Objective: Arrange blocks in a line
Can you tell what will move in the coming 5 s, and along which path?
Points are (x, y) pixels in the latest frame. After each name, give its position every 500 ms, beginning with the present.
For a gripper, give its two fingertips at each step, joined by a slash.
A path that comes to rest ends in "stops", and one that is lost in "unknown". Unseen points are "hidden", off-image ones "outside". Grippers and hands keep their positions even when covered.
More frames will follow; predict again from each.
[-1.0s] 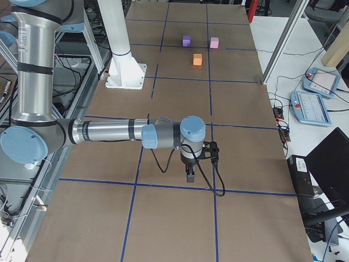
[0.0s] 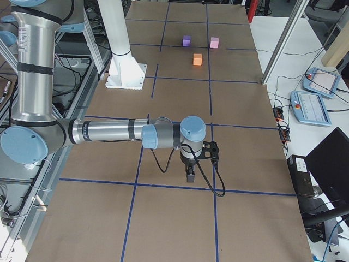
orange block: (197, 60) (197, 60) (197, 60) (197, 60) (198, 59) (198, 59) (199, 55) (199, 47) (200, 40) stops
right gripper: outside (208, 16)/(208, 14) (205, 32)/(205, 28) (203, 49)/(202, 44) (201, 60)/(200, 54) (199, 61)/(199, 56) (198, 58)/(199, 53) (198, 50)/(199, 46) (199, 43)/(200, 39) (202, 33)/(203, 30) (205, 23)/(206, 20)

